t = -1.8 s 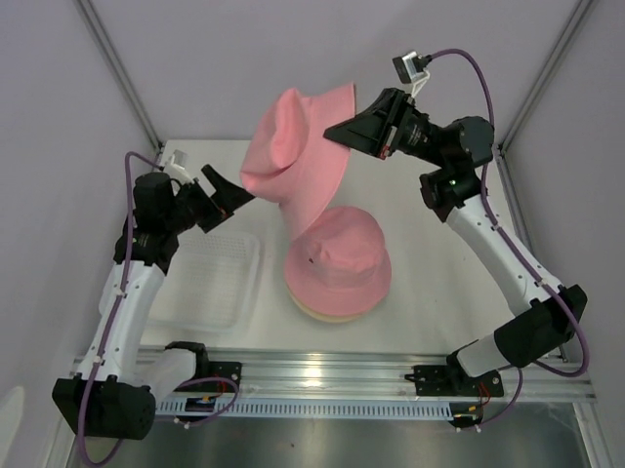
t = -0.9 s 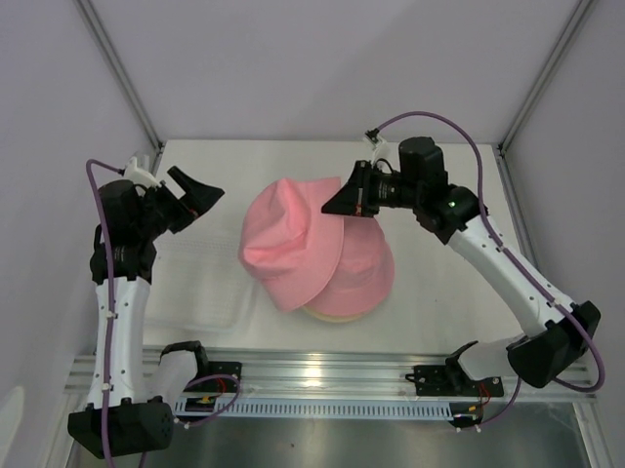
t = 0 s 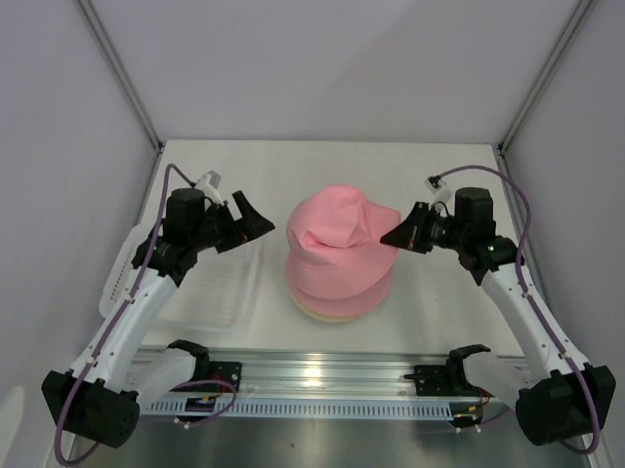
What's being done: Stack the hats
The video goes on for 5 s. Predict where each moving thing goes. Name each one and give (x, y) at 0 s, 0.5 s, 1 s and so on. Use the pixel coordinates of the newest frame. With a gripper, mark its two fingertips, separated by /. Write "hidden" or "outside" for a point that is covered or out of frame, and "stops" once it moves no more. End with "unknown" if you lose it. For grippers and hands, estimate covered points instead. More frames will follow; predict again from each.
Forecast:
pink bucket hat: (341, 241) (348, 245) (349, 247) (348, 247) (348, 246) (348, 244) (343, 247) (339, 253) (336, 254) stops
robot's left gripper: (247, 236)/(272, 225) (264, 236)/(288, 227) (281, 236)/(303, 229) (292, 242)/(308, 231) (304, 240)/(313, 227) (310, 237)/(310, 237) (289, 225)/(289, 225) (283, 247)/(283, 247) (280, 252)/(280, 252) (278, 262)/(278, 262) (280, 270)/(280, 270)
robot's right gripper: (383, 239)/(383, 239) (383, 245)/(383, 245) (384, 244)/(394, 244) (382, 241)/(390, 241) (381, 241)/(386, 241) (381, 241)/(384, 240) (383, 242)/(386, 241) (381, 255)/(382, 255) (380, 270)/(386, 271) (392, 246)/(405, 255) (393, 257)/(399, 268)

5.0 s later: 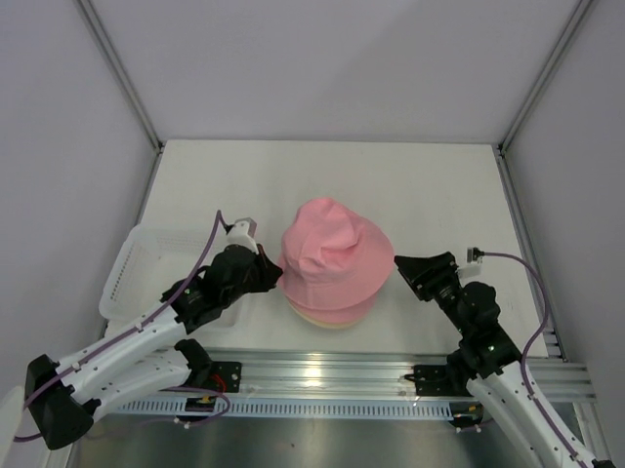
pink bucket hat: (335, 255) (334, 256) (330, 255) (328, 245) (340, 246) (339, 258) (336, 264) stops
robot's left gripper: (280, 270)/(280, 270) (279, 271)/(279, 271) (274, 269)/(274, 269) (269, 238)/(269, 238) (281, 240)/(281, 240) (290, 252)/(290, 252) (287, 265)/(287, 265) (251, 250)/(274, 245) (279, 222)/(296, 222) (301, 226)/(305, 226) (295, 230)/(309, 229)
robot's right gripper: (395, 257)/(400, 267) (395, 250)/(398, 260) (386, 251)/(386, 251) (384, 252)/(384, 252) (401, 262)/(401, 262) (396, 278)/(396, 278) (387, 282)/(387, 282) (385, 272)/(385, 272) (382, 258)/(382, 258) stops

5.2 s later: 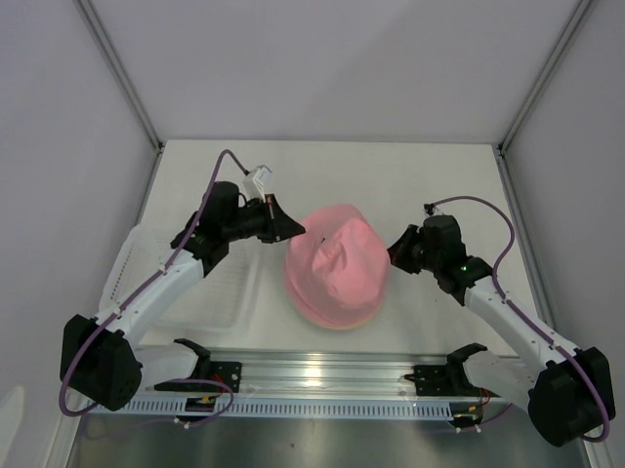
pink bucket hat: (338, 263) (331, 267) (336, 273) (339, 278) (339, 279) (334, 278) (328, 275) (328, 275) (333, 276) stops
robot's left gripper: (304, 229)/(304, 229) (285, 234)/(285, 234) (289, 261)/(289, 261) (294, 271)/(294, 271) (249, 246)/(280, 242) (260, 205)/(293, 212) (282, 227)/(312, 238) (250, 253)/(277, 246) (272, 274)/(283, 267) (282, 279)/(291, 274) (286, 263)/(297, 259)
robot's right gripper: (381, 255)/(381, 255) (380, 253)/(380, 253) (375, 256)/(375, 256) (382, 260)/(382, 260) (402, 230)/(422, 241) (372, 280)/(381, 283) (365, 301)/(376, 302) (398, 256)/(422, 264) (385, 256)/(404, 263) (370, 254)/(389, 261) (377, 251)/(397, 260)

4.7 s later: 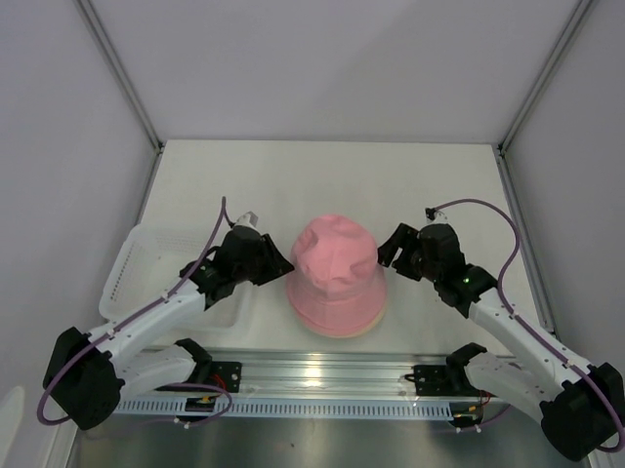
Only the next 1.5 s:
robot's left gripper: (282, 271)/(292, 267) (291, 260)/(301, 257) (257, 231)/(288, 222) (187, 215)/(220, 205)
robot's right gripper: (373, 253)/(393, 261) (377, 246)/(397, 256) (403, 217)/(433, 232) (423, 190)/(459, 202)

